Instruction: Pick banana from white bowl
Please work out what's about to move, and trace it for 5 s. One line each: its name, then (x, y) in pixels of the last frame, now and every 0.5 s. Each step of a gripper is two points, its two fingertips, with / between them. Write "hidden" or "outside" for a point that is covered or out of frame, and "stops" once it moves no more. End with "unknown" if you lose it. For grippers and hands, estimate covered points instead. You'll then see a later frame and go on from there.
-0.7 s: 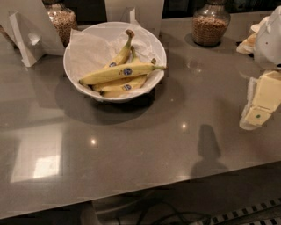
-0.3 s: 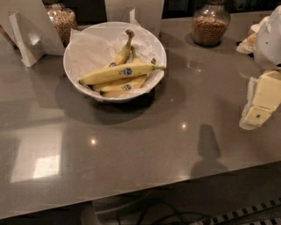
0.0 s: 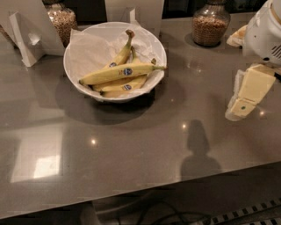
robot gripper with cream fingers: (232, 117)/(230, 42) (201, 97)/(203, 30) (170, 83)/(175, 21) (168, 84)/(172, 21) (155, 83)/(156, 20) (140, 79)/(137, 26) (129, 72)/(125, 42) (125, 75)/(121, 47) (120, 78)/(117, 52) (118, 80)/(113, 57) (117, 81)/(112, 62)

